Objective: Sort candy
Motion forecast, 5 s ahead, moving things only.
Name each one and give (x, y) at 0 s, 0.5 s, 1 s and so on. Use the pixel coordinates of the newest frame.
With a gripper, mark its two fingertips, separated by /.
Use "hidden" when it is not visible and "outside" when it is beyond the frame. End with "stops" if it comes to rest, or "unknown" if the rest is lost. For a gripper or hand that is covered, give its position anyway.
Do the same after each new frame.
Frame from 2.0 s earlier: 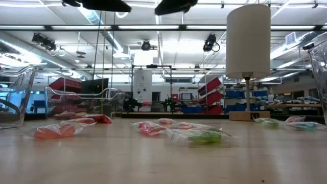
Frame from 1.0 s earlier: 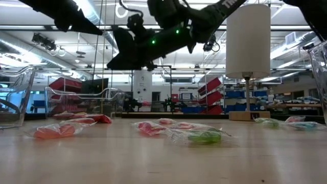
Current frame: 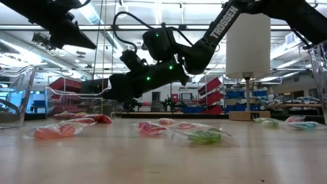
red candy packet: (98, 119) (98, 119) (98, 119) (98, 119) (98, 119) (98, 119) (98, 111) (111, 94) (185, 52) hidden hidden
robot's right gripper: (103, 95)/(108, 94) (103, 106)/(109, 103) (103, 107)/(110, 105) (103, 118)/(109, 114) (104, 119)/(110, 116) (107, 118)/(109, 118) (107, 115)/(107, 115) (116, 89)/(116, 89) (188, 43)/(188, 43) outside outside

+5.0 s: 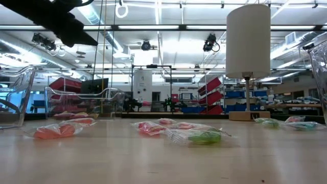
robot's left gripper: (97, 43)/(98, 44) (99, 40)/(100, 41) (100, 37)/(101, 38) (100, 38)/(101, 38) (100, 38)/(101, 39) (99, 38)/(100, 39) (99, 38)/(100, 39) (101, 39)/(102, 39) (103, 34)/(102, 34) stops
robot's right gripper: outside outside outside outside outside outside outside outside outside (223, 40)/(224, 41) (181, 38)/(183, 39)

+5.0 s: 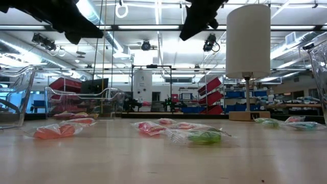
pink candy in clear wrapper: (166, 122) (166, 122) (166, 122) (166, 122) (166, 122) (166, 122) (166, 122) (166, 122) (145, 78) (119, 23) (108, 1)
robot's left gripper: (103, 35)/(102, 34) (104, 36)/(103, 35) (104, 37)/(104, 36) (105, 43)/(105, 42) (106, 45)/(105, 45) (106, 46)/(105, 45) (105, 46)/(105, 45) (105, 46)/(105, 45) (106, 44)/(105, 43) (104, 25)/(100, 22) (107, 11)/(96, 2)
robot's right gripper: (181, 38)/(183, 39) (169, 49)/(171, 50) (161, 82)/(162, 82) (157, 107)/(158, 105) (157, 113)/(160, 110) (161, 115)/(165, 112) (161, 125)/(166, 121) (164, 124)/(164, 123) (157, 95)/(157, 95) outside outside

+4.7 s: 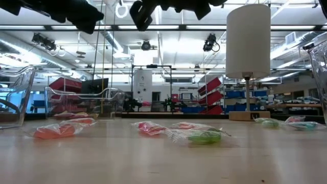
pink candy in clear wrapper: (109, 1) (107, 1) (106, 2) (105, 2) (104, 2) hidden hidden (14, 41) (7, 52) (2, 60) (2, 61)
robot's left gripper: (103, 16)/(97, 12) (109, 13)/(96, 3) (111, 6)/outside (110, 1)/outside outside outside outside (23, 26)/(22, 25) outside outside outside
robot's right gripper: outside outside outside outside outside (135, 24)/(133, 35) (140, 36)/(138, 45) (139, 35)/(137, 44) (137, 33)/(135, 42) (136, 29)/(133, 39) (133, 34)/(130, 41)

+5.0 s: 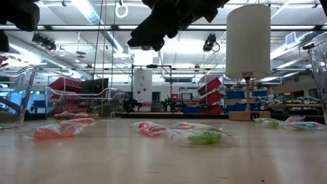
orange candy in clear wrapper: (56, 131) (56, 131) (56, 131) (56, 131) (56, 131) (59, 130) (72, 122) (82, 120) (85, 125) (87, 128) (87, 128)
robot's left gripper: outside outside outside outside (8, 39)/outside (29, 42)/(6, 20) (35, 42)/(14, 22) (41, 40)/(23, 20) (71, 4)/outside (71, 19)/outside (80, 38)/(68, 23)
robot's right gripper: (133, 34)/(130, 41) (133, 33)/(130, 41) (131, 36)/(128, 40) (118, 23)/(119, 28) (87, 75)/(91, 75) (85, 121)/(91, 119) (93, 132)/(98, 129) (98, 131)/(98, 131) (109, 74)/(109, 74) (106, 93)/(110, 95) (101, 103)/(114, 110)

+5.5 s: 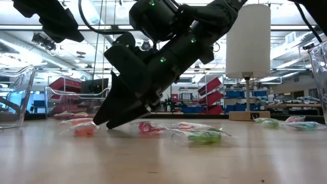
orange candy in clear wrapper: (84, 129) (88, 128) (91, 120) (95, 86) (93, 61) (82, 45) (81, 44) (73, 27) hidden hidden hidden
robot's left gripper: (82, 40)/(72, 25) (84, 40)/(74, 26) (85, 40)/(75, 26) (83, 45)/(74, 32) (87, 59)/(78, 50) (90, 47)/(80, 37) (85, 43)/(83, 41) (80, 27)/(78, 24) outside outside outside
robot's right gripper: (96, 121)/(109, 126) (103, 123)/(105, 124) (100, 115)/(100, 115) (109, 62)/(109, 62) (97, 35)/(97, 35) (91, 26)/(91, 26) (91, 27)/(94, 27) (110, 30)/(117, 28) (125, 34)/(131, 31) (137, 52)/(142, 49) (136, 53)/(141, 51)

